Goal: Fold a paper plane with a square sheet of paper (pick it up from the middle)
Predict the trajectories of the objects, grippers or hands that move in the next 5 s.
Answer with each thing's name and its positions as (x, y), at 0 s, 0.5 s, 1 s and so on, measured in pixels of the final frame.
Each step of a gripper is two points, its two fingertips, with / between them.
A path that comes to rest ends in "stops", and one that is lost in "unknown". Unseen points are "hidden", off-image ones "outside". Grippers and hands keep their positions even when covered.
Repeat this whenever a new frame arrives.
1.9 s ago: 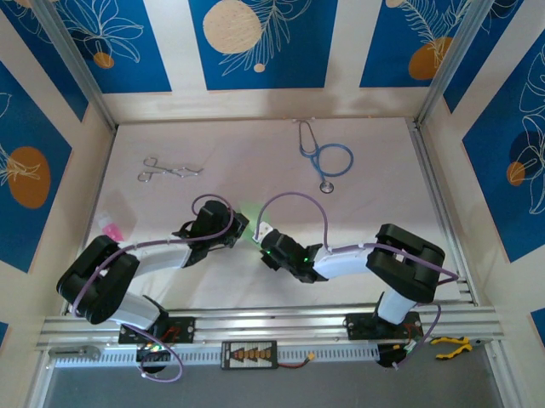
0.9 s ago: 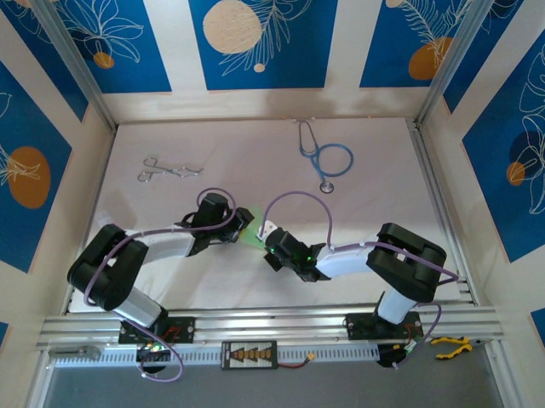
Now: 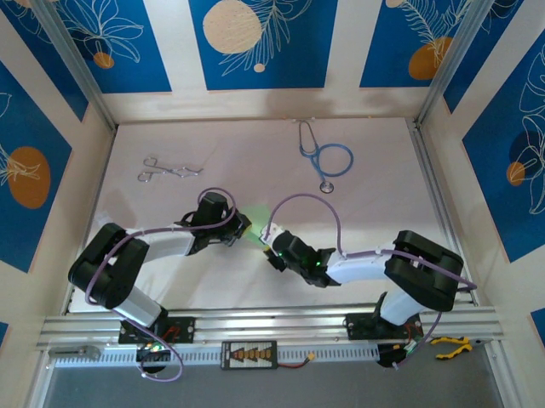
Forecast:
robot's right gripper: (270, 246)/(276, 240) (270, 245)/(276, 238) (274, 243)/(275, 242) (275, 245)/(275, 244) (274, 245)/(276, 243) (275, 246)/(279, 243) (276, 243)/(278, 242) (271, 248)/(276, 244) (277, 239)/(279, 238) (268, 247)/(268, 247) (269, 253)/(269, 253)

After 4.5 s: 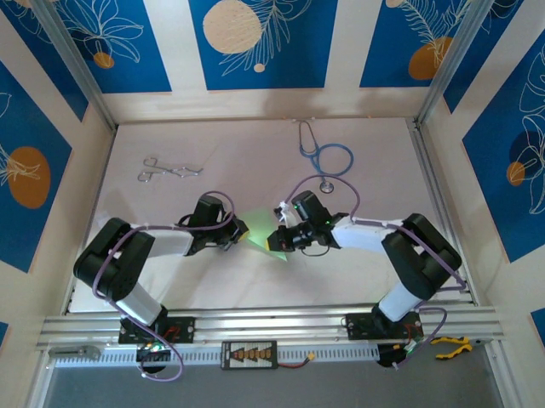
robot's right gripper: (267, 247)/(268, 247) (269, 253)/(269, 253) (272, 254)/(273, 254) (278, 258)/(279, 258) (281, 256)/(281, 256) (284, 256)/(285, 256) (286, 252)/(289, 252) (276, 245)/(280, 245) (276, 242)/(277, 242) (277, 241)/(277, 241) (279, 239)/(282, 240)

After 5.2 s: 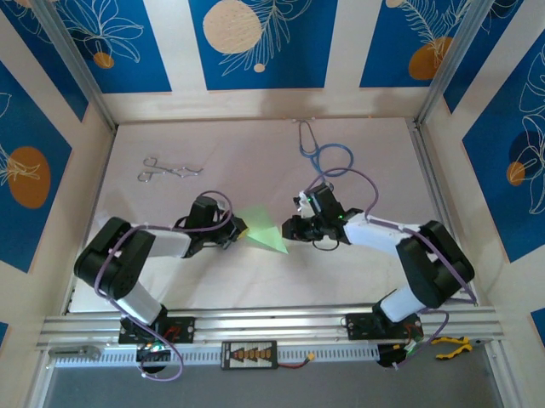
light green paper sheet: (260, 229) (251, 227) (248, 226) (247, 227) (246, 230) (246, 232) (246, 233) (247, 234) (249, 234) (250, 234) (254, 234)
robot's left gripper: (247, 228)/(247, 228) (243, 221)/(243, 221) (244, 221)/(244, 221) (244, 221)/(244, 221) (240, 226)/(245, 217) (234, 223)/(238, 218) (240, 225)/(242, 222) (241, 225)/(241, 224) (248, 226)/(248, 225) (249, 228)/(249, 228) (255, 223)/(256, 223)
robot's right gripper: (283, 233)/(287, 234) (270, 252)/(276, 245) (267, 244)/(273, 238) (268, 239)/(270, 236) (269, 239)/(269, 238) (266, 238)/(266, 238) (263, 241)/(263, 241) (262, 243)/(262, 243) (263, 243)/(263, 243) (263, 244)/(264, 244) (269, 244)/(269, 244)

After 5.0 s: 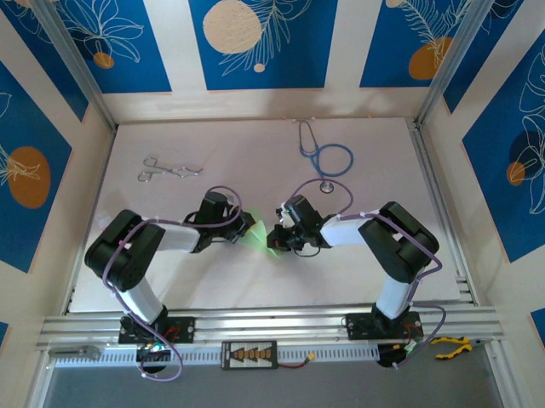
robot's right gripper: (269, 244)/(269, 244) (269, 245)/(269, 245) (268, 245)/(269, 245) (268, 245)/(268, 245) (268, 245)/(268, 245) (268, 246)/(269, 246) (273, 250)/(275, 250) (276, 251)/(278, 251) (279, 254)/(281, 254) (281, 256)/(282, 256) (283, 256)/(286, 256)

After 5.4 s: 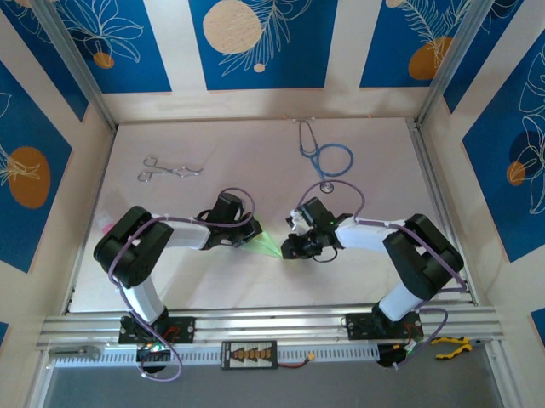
robot's left gripper: (260, 231)/(260, 231) (260, 231)/(260, 231) (260, 231)/(260, 231) (260, 230)/(260, 230) (260, 230)/(260, 230) (261, 230)/(261, 230) (262, 230)/(262, 230) (266, 228)/(266, 228) (266, 228)/(267, 228) (257, 219)/(259, 217) (262, 224)/(263, 223)
robot's right gripper: (283, 255)/(287, 255) (277, 250)/(281, 249) (279, 255)/(283, 253) (282, 254)/(283, 253) (284, 246)/(287, 246) (273, 253)/(274, 253) (282, 258)/(283, 258) (281, 244)/(282, 244) (275, 245)/(275, 245) (271, 246)/(272, 247) (271, 246)/(271, 246)

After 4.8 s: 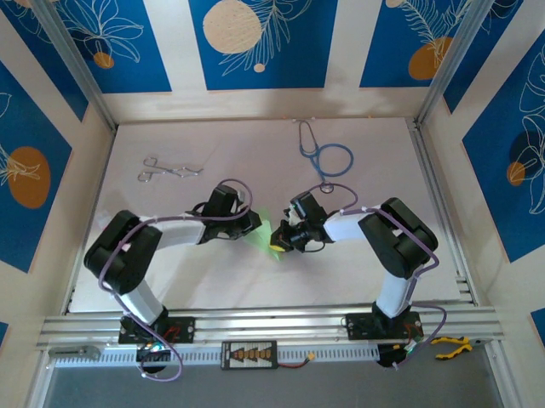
robot's left gripper: (259, 224)/(260, 223) (259, 224)/(259, 223) (248, 210)/(248, 210) (239, 199)/(239, 198) (255, 210)/(256, 209) (257, 225)/(258, 225) stops
robot's right gripper: (271, 246)/(271, 246) (270, 246)/(270, 246) (268, 245)/(268, 245) (267, 245)/(268, 245) (268, 245)/(268, 245) (270, 246)/(270, 247) (275, 241)/(275, 241) (264, 244)/(264, 244) (274, 255)/(274, 256) (283, 253)/(286, 254) (278, 252)/(283, 254)

